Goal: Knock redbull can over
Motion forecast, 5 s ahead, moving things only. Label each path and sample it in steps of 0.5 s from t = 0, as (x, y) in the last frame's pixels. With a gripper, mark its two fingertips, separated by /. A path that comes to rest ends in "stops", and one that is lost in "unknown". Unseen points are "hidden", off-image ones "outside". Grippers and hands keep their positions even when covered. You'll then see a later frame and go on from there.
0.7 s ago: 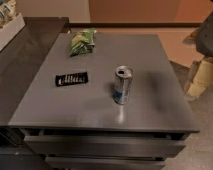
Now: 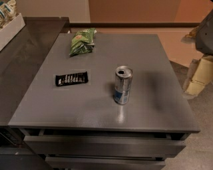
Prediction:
silver and blue Red Bull can: (123, 85) (123, 85) (123, 85) (123, 85) (123, 85) (123, 85) (123, 85) (123, 85) (125, 83) (128, 78) (133, 74)
robot gripper with cream fingers: (188, 96)/(182, 40) (176, 95)/(173, 39) (161, 95)/(161, 41) (148, 99)/(150, 49) (137, 101)/(141, 54) (130, 102)/(134, 59) (124, 102)/(129, 61) (118, 95)/(121, 71) (118, 86)/(121, 73) (121, 80)/(124, 68) (126, 78)/(127, 66)

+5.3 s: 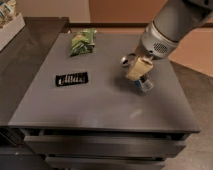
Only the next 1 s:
silver and blue Red Bull can: (137, 73) (140, 76) (142, 80)
robot gripper with cream fingers: (129, 77)/(130, 66) (132, 84)/(133, 71) (134, 89)/(135, 76)

